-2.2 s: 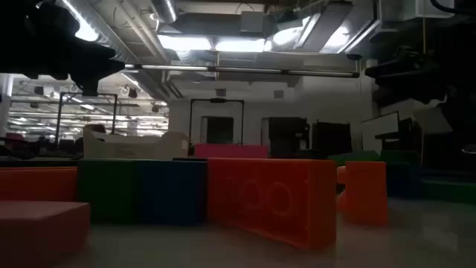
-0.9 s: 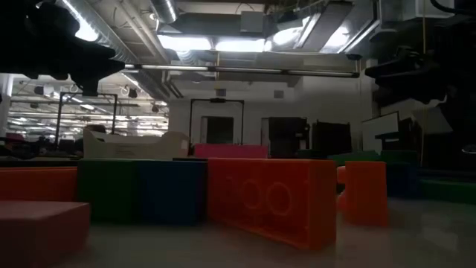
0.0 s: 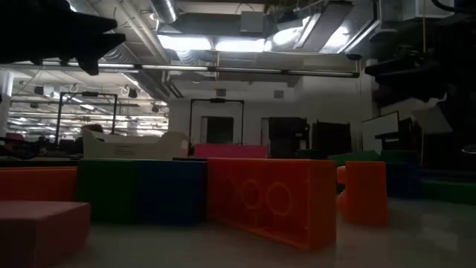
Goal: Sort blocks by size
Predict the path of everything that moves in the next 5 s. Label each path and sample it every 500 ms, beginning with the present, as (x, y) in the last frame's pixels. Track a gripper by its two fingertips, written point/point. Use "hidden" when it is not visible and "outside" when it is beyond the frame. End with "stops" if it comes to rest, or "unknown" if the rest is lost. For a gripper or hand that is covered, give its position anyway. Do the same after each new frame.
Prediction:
small blue block: hidden hidden hidden hidden hidden hidden hidden hidden (216, 113) (215, 118) (214, 124)
robot's left gripper: (124, 37)/(117, 25) (141, 48)/(136, 40) (176, 84)/(170, 82) (182, 131)/(176, 131) (175, 161)/(167, 162) (172, 164)/(163, 165) (171, 175)/(165, 176) (191, 150)/(186, 148) (221, 109)/(223, 109) (213, 122)/(217, 124) (212, 125)/(218, 126)
robot's right gripper: (374, 75)/(364, 67) (371, 51)/(365, 46) (370, 52)/(365, 47) (370, 53)/(365, 48) (370, 55)/(364, 50) (370, 56)/(364, 51) (370, 55)/(364, 50) (370, 55)/(364, 50) (370, 59)/(363, 56) (371, 78)/(362, 74) (370, 88)/(360, 84)

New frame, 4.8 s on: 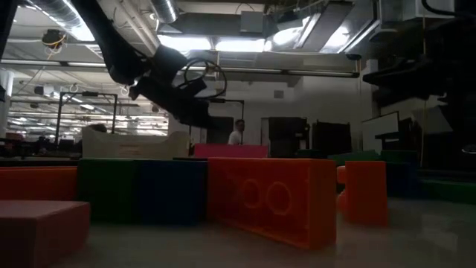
long green block: hidden hidden hidden hidden hidden hidden hidden hidden hidden (184, 84) (161, 103)
robot's left gripper: (212, 127)/(218, 128) (212, 126)/(219, 126) (212, 126)/(219, 126) (212, 126)/(218, 126) (212, 126)/(218, 126) (212, 127)/(219, 127) (219, 120)/(225, 120) (215, 88)/(220, 85) (188, 86)/(190, 78) (151, 97)/(149, 86) (111, 95)/(103, 78)
robot's right gripper: (371, 79)/(362, 76) (367, 111)/(358, 106) (372, 142)/(362, 137) (375, 144)/(364, 141) (379, 158)/(369, 155) (376, 169)/(372, 167) (346, 134)/(345, 133) (320, 74)/(320, 74) (255, 64)/(255, 62) (187, 82)/(187, 80) (170, 101)/(171, 98)

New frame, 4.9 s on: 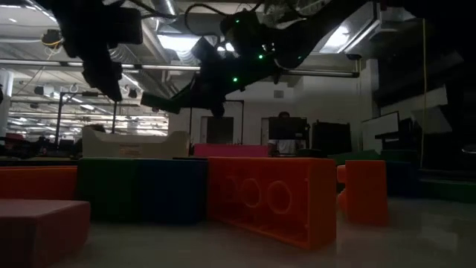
long green block: hidden hidden hidden hidden hidden hidden (58, 40) (140, 86) hidden hidden hidden
long orange block: (364, 193) (364, 193) (364, 193) (364, 193) (364, 193) (364, 193) (364, 193) (364, 193) (364, 193) (364, 193) (353, 160)
pink block: (43, 232) (43, 232) (43, 232) (43, 232) (45, 228) (47, 223) stops
robot's left gripper: (118, 99)/(112, 83) (97, 56)/(68, 23) outside outside outside outside (90, 37)/(68, 31) (152, 85)/(150, 88) (151, 101)/(153, 104) stops
robot's right gripper: (170, 98)/(171, 95) (170, 102)/(172, 96) (203, 47)/(202, 44) outside outside outside outside outside/(330, 3) (391, 24)/(340, 24) (395, 50)/(342, 46) (389, 169)/(335, 155)

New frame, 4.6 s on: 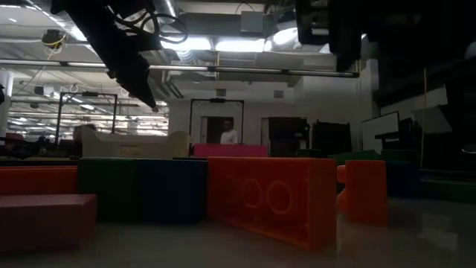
long orange block: (364, 193) (350, 152) (337, 111) (227, 66) (181, 79) (171, 96) (170, 100) hidden hidden hidden hidden
robot's left gripper: (150, 102)/(154, 105) (150, 102)/(154, 105) (147, 105)/(148, 100) (110, 90)/(101, 76) (78, 77)/(62, 56) (96, 67)/(84, 48) (100, 91)/(89, 78) (108, 110)/(92, 96) (85, 107)/(48, 81) (27, 126)/outside (18, 163)/outside
robot's right gripper: (395, 65)/(342, 61) (389, 190)/(336, 174) (348, 139)/(321, 132) (220, 62)/(210, 54) (180, 80)/(179, 74) (173, 97)/(174, 91) (173, 100)/(174, 87) (185, 92)/(185, 81) (205, 69)/(203, 60) (209, 64)/(207, 55) (215, 66)/(212, 58)

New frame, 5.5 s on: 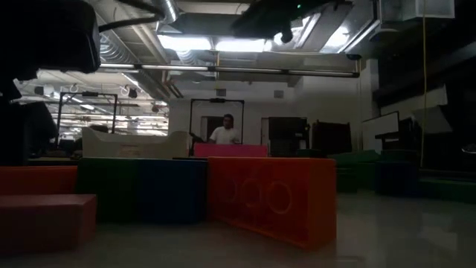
long orange block: (36, 191) (42, 191) (43, 185) (43, 185) (43, 185) (43, 185) (43, 185) (43, 185) (92, 129) (158, 97) (163, 118)
small green block: (109, 191) (119, 191) (135, 191) stops
small blue block: (173, 192) (183, 192) (200, 192) stops
long orange block: (273, 199) (283, 199) (293, 201) stops
robot's left gripper: (9, 193)/outside (24, 200)/(3, 187) (23, 204)/(21, 204) outside outside (19, 160)/(38, 121) (20, 195)/(40, 160) (21, 207)/(31, 185) (93, 123)/(95, 111) (165, 97)/(168, 92) (162, 116)/(167, 116)
robot's right gripper: (235, 27)/(231, 20) (257, 18)/(251, 15) (270, 30)/(260, 28) (271, 31)/(261, 30) (271, 31)/(261, 30) (273, 33)/(263, 32) (275, 35)/(265, 34) (276, 35)/(265, 34) (276, 44)/(265, 39) (286, 83)/(271, 76) (277, 133)/(261, 123)

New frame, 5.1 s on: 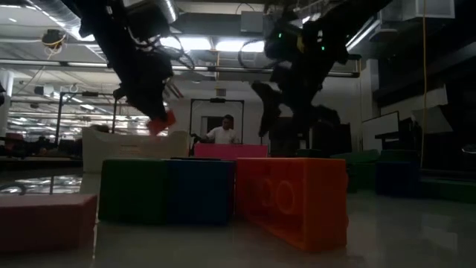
long orange block: hidden hidden hidden hidden hidden (178, 93) (166, 96) hidden hidden hidden hidden
robot's left gripper: (158, 121)/(163, 121) (153, 126)/(161, 125) (157, 124)/(165, 123) (158, 123)/(165, 122) (165, 102)/(171, 97) (162, 77)/(166, 69) (161, 74)/(164, 66) (183, 86)/(181, 82) (206, 119)/(196, 115) (224, 138)/(212, 139) (217, 155)/(205, 154)
robot's right gripper: (277, 142)/(260, 133) (280, 162)/(264, 153) (280, 171)/(266, 165) (253, 149)/(247, 145) (203, 101)/(202, 95) (183, 102)/(184, 95) (168, 105)/(169, 98) (206, 105)/(203, 99) (257, 73)/(251, 70) (289, 73)/(279, 73) (305, 73)/(294, 75)

